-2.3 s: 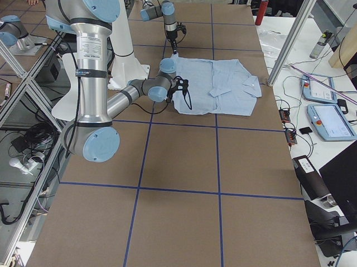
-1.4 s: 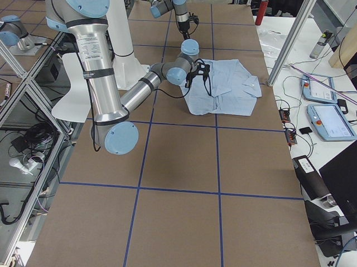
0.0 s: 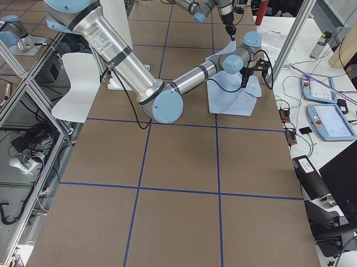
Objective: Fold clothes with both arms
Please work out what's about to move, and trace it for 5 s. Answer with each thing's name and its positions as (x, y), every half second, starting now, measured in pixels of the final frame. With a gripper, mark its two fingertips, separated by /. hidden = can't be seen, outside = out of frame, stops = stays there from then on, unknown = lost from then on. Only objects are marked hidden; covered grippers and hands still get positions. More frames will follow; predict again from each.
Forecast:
robot's left gripper: (233, 41)/(233, 41) (237, 47)/(237, 47) (237, 50)/(237, 50) (238, 53)/(238, 53) (238, 53)/(238, 53) (237, 52)/(240, 53) (235, 49)/(241, 51) stops
robot's right gripper: (243, 87)/(243, 87) (249, 94)/(249, 94) (242, 99)/(242, 99) (246, 103)/(246, 103) (247, 104)/(247, 104) (248, 101)/(247, 106) (238, 98)/(238, 109) (222, 105)/(222, 116) (219, 110)/(218, 115) (217, 112)/(217, 113) (214, 110)/(214, 110)

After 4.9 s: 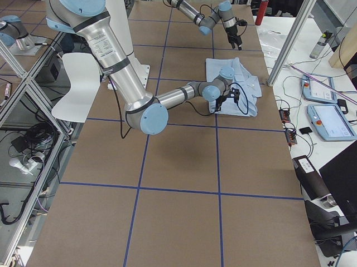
light blue shirt: (232, 87) (230, 89) (219, 92) (201, 96) (184, 100) (178, 102) stops
robot's left gripper: (234, 49)/(240, 50) (233, 48)/(239, 50) (232, 47)/(238, 49) (231, 47)/(236, 48) (230, 46)/(235, 48) (222, 51)/(227, 52) (207, 58)/(213, 58) (198, 60)/(205, 63) (197, 68)/(203, 71) (196, 70)/(202, 73) (195, 71)/(201, 75)
robot's right gripper: (216, 110)/(216, 110) (206, 108)/(206, 108) (187, 108)/(187, 108) (155, 98)/(155, 98) (132, 88)/(132, 90) (148, 78)/(146, 89) (176, 73)/(174, 86) (183, 76)/(181, 89) stops

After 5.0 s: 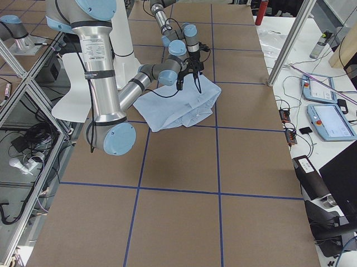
light blue shirt: (178, 102) (178, 102) (178, 101) (187, 96) (198, 90) (208, 83) (210, 83) stops
robot's left gripper: (195, 71)/(201, 75) (196, 73)/(200, 75) (198, 73)/(198, 73) (210, 65)/(210, 65) (227, 59)/(227, 59) (241, 59)/(241, 59) (245, 60)/(245, 60) (244, 56)/(248, 58) (235, 50)/(239, 51) (224, 44)/(227, 44) (219, 43)/(223, 42)
robot's right gripper: (184, 76)/(181, 89) (183, 76)/(181, 89) (184, 76)/(181, 89) (184, 76)/(182, 89) (186, 75)/(183, 88) (189, 74)/(186, 87) (190, 75)/(187, 87) (191, 75)/(188, 88) (196, 75)/(194, 87) (196, 81)/(197, 91) (193, 85)/(196, 94)

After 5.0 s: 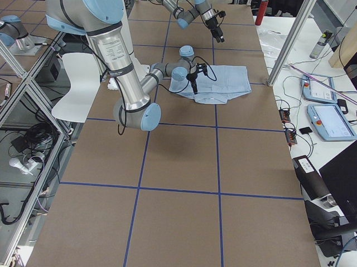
robot's left gripper: (219, 43)/(223, 42) (218, 44)/(222, 43) (216, 46)/(220, 46) (214, 48)/(219, 47) (201, 52)/(205, 54) (184, 58)/(189, 61) (176, 62)/(182, 66) (173, 62)/(178, 67) (171, 64)/(175, 68) stops
robot's right gripper: (193, 85)/(196, 94) (192, 89)/(195, 97) (198, 96)/(202, 104) (205, 100)/(210, 108) (203, 92)/(207, 101) (199, 87)/(202, 98) (194, 83)/(196, 93) stops

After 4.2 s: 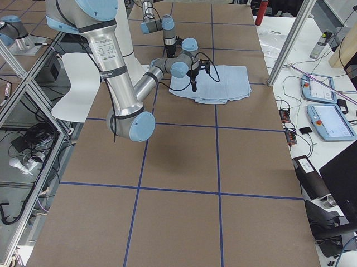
robot's right gripper: (193, 81)/(195, 91) (193, 81)/(195, 91) (193, 81)/(195, 92) (193, 81)/(195, 92) (193, 81)/(194, 92) (186, 81)/(184, 91) (178, 80)/(171, 88) (175, 82)/(167, 89) (175, 85)/(167, 91) stops

